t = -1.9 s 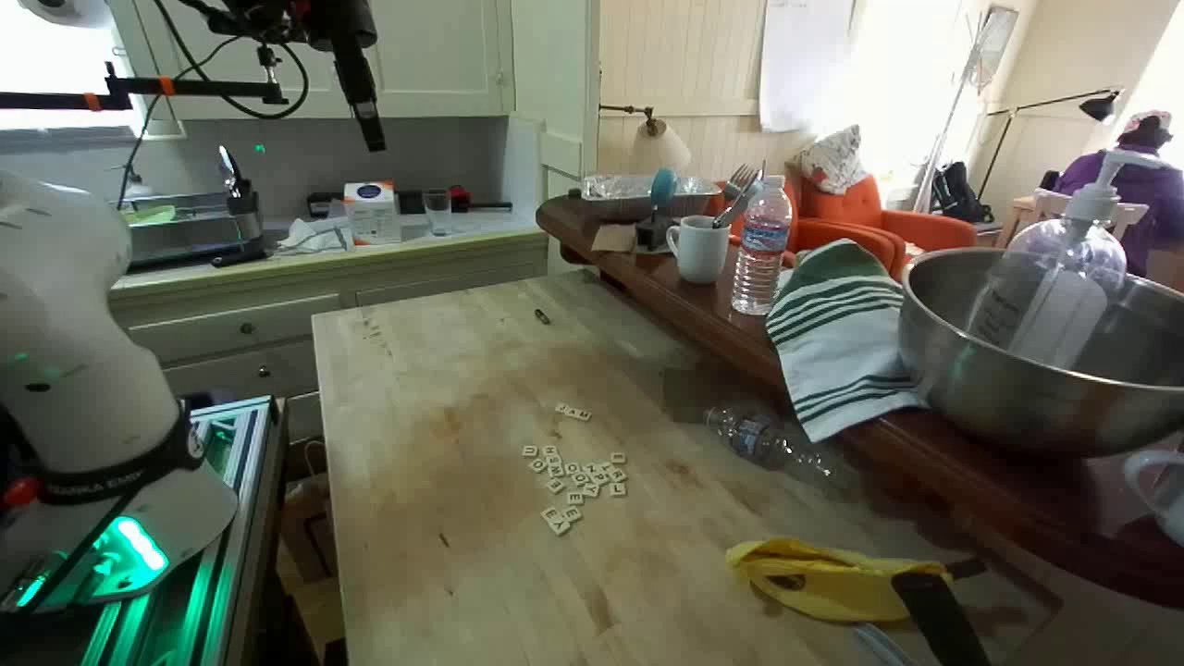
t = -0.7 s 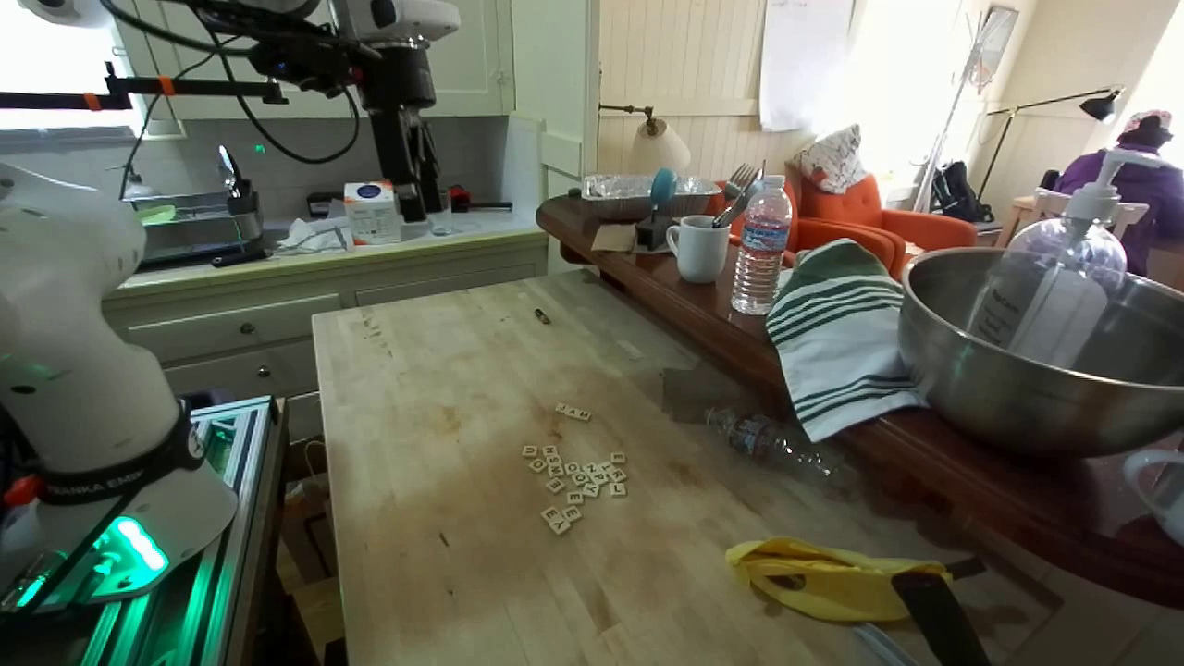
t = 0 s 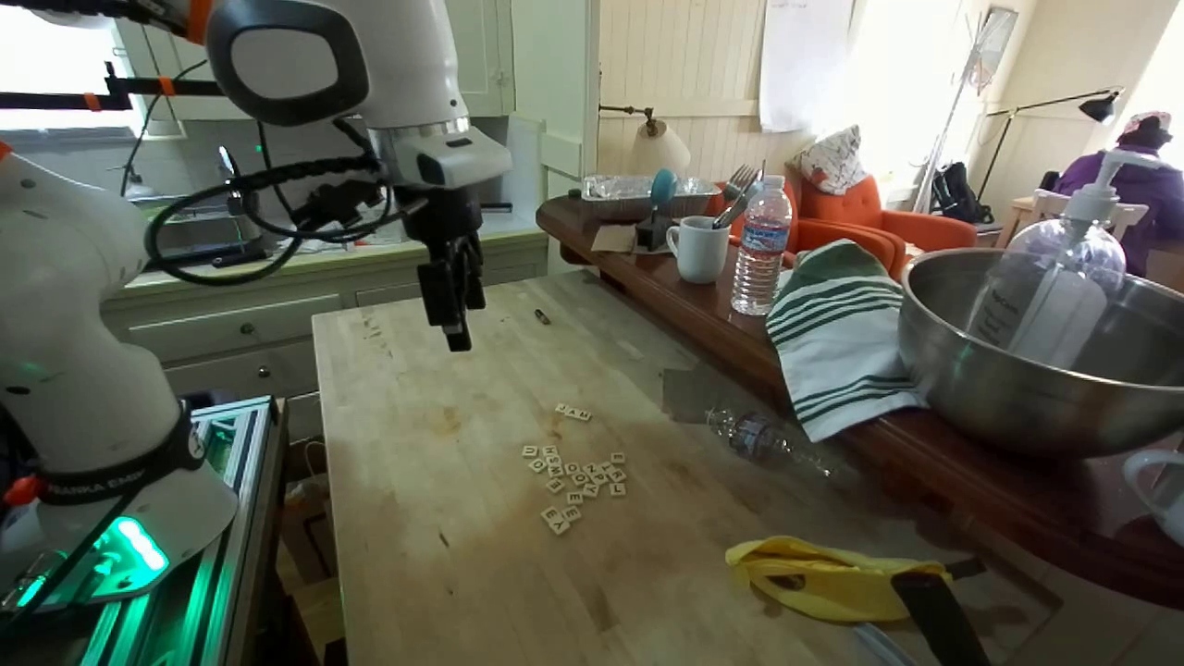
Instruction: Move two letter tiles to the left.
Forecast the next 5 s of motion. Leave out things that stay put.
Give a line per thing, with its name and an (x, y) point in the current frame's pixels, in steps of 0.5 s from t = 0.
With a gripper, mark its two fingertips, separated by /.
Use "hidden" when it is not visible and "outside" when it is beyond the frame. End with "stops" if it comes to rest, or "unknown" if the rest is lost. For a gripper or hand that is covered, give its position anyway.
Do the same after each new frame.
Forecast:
gripper: (462, 349)/(476, 311) (468, 354)/(478, 313) (497, 361)/(485, 331) (560, 389)/(530, 354) (557, 400)/(526, 359) (564, 401)/(530, 366) (577, 415)/(559, 397) (586, 422)/(586, 421) (592, 441)/(592, 440) (613, 449)/(613, 449) (626, 463)/(626, 463)

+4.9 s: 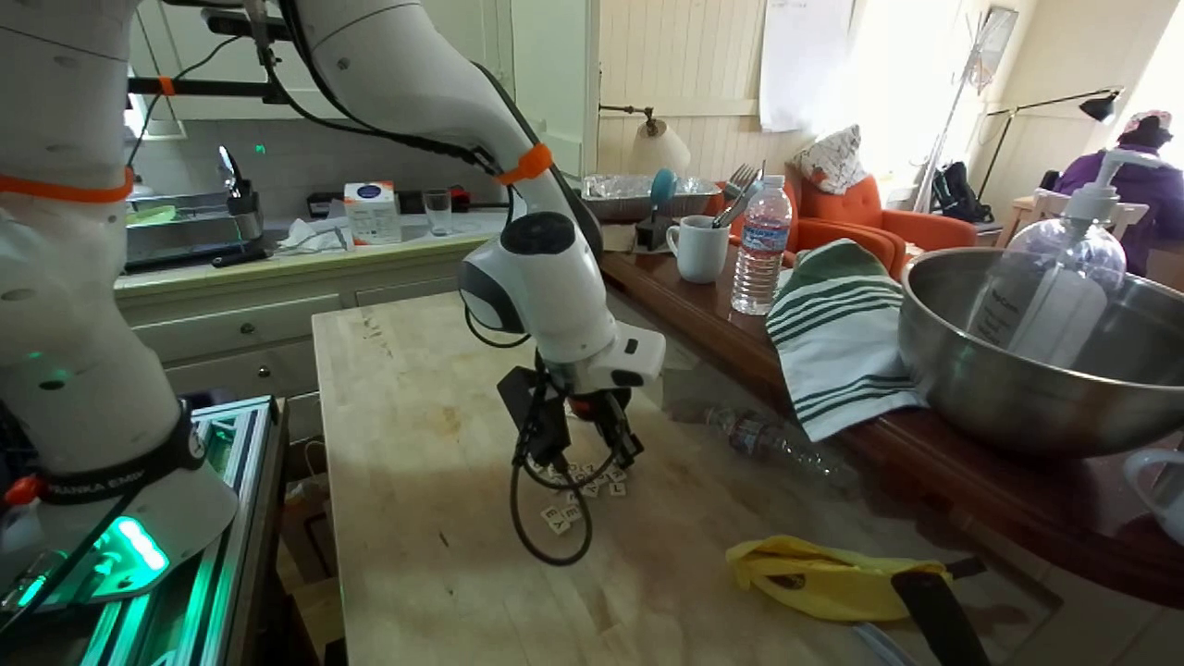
gripper: (625, 463)/(624, 463) (633, 456)/(633, 456) (628, 456)/(628, 456) (627, 447)/(627, 447) (612, 451)/(611, 450) (616, 444)/(616, 444) (617, 439)/(617, 438) (617, 447)/(616, 447) (615, 452)/(614, 451) (612, 441)/(612, 441) (606, 428)/(606, 427)

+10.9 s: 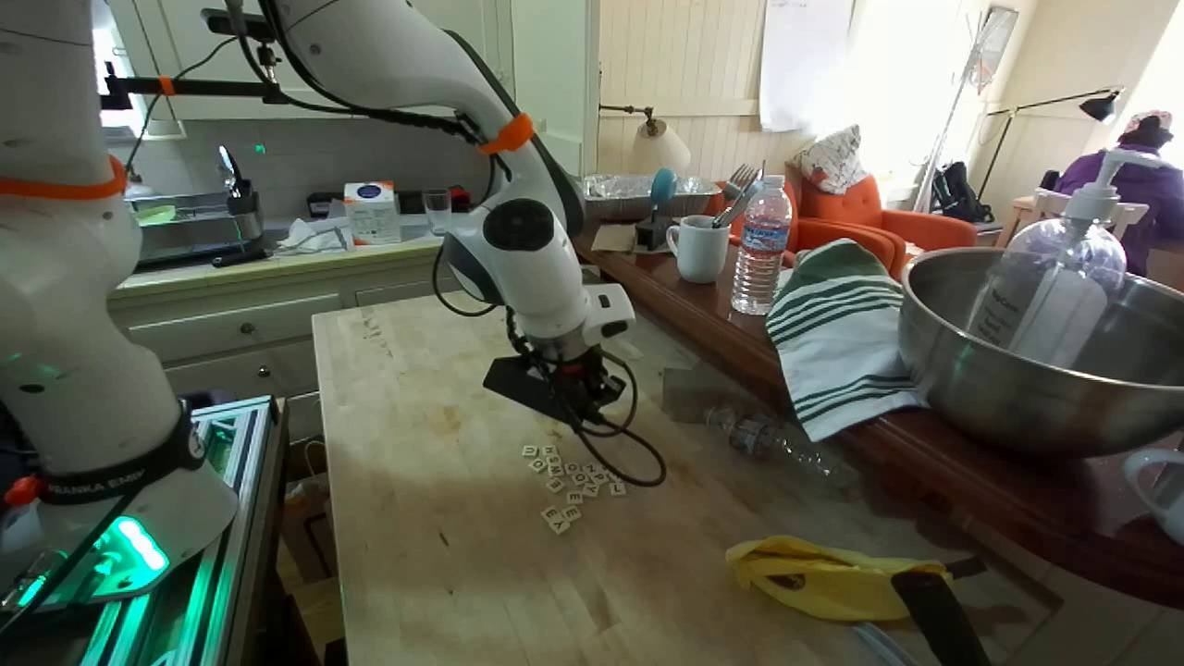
gripper: (595, 407)/(594, 407) (597, 395)/(596, 395) (592, 390)/(592, 390) (573, 412)/(572, 412) (560, 436)/(560, 436) (558, 449)/(558, 448) (553, 460)/(552, 460) (553, 460)/(552, 460) (557, 456)/(557, 456) stops

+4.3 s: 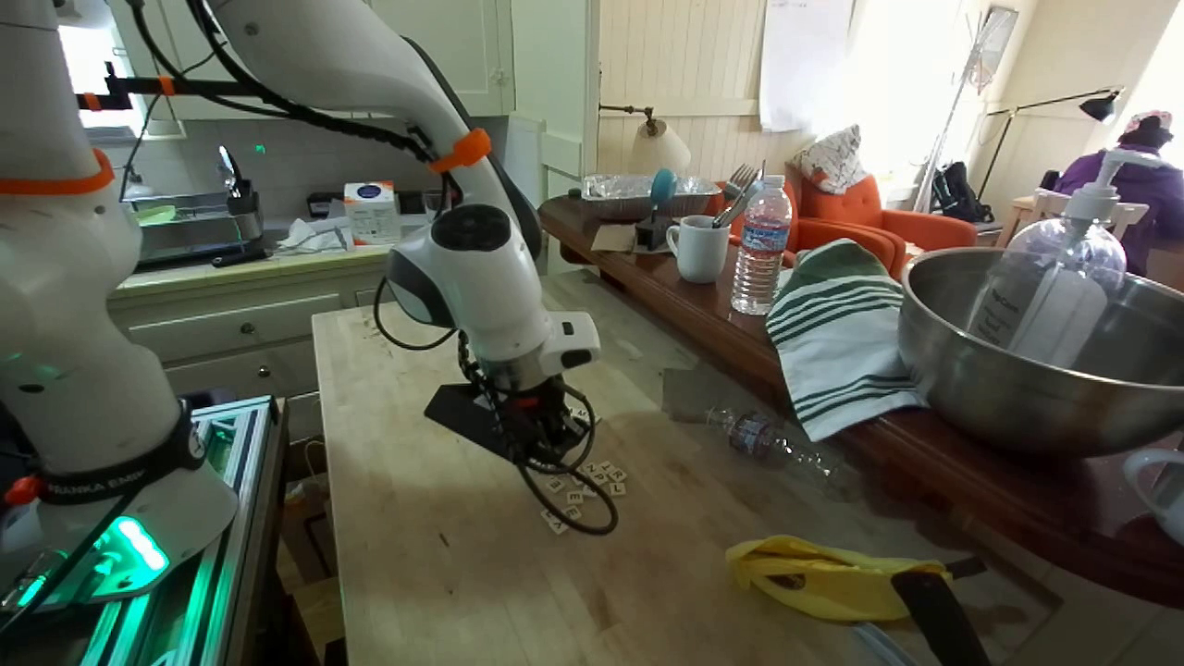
white letter tile: (572, 468) (572, 468) (572, 468) hidden (585, 468) (585, 465) (583, 447) stops
gripper: (558, 456)/(557, 456) (561, 457)/(561, 457) (564, 458)/(563, 458) (587, 468)/(587, 468) (594, 467)/(594, 466) (594, 464)/(594, 464) (586, 447)/(586, 446) (589, 440)/(589, 440) (597, 403)/(597, 402) (594, 386)/(594, 385) (581, 407)/(581, 407)

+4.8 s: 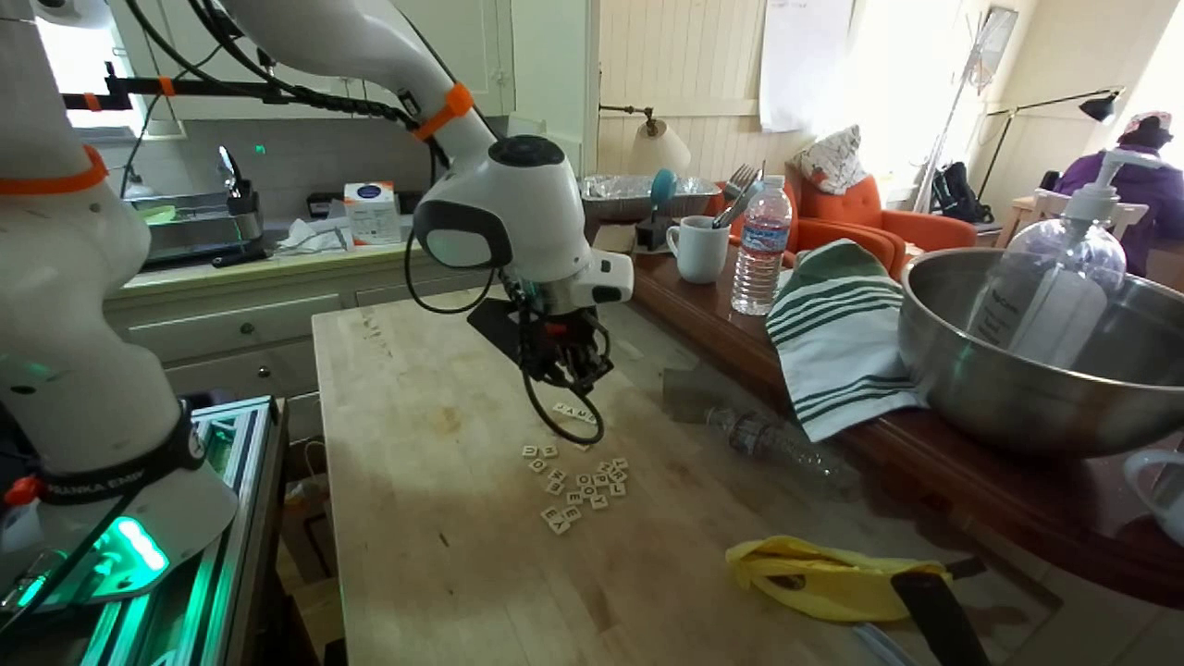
gripper: (585, 391)/(585, 391) (576, 429)/(576, 429) (574, 439)/(573, 439) (578, 438)/(577, 438) (584, 437)/(583, 437) (597, 437)/(596, 437) (600, 434)/(600, 433) (605, 424)/(605, 424) (609, 418)/(609, 418) (607, 422)/(607, 422) (608, 430)/(608, 430)

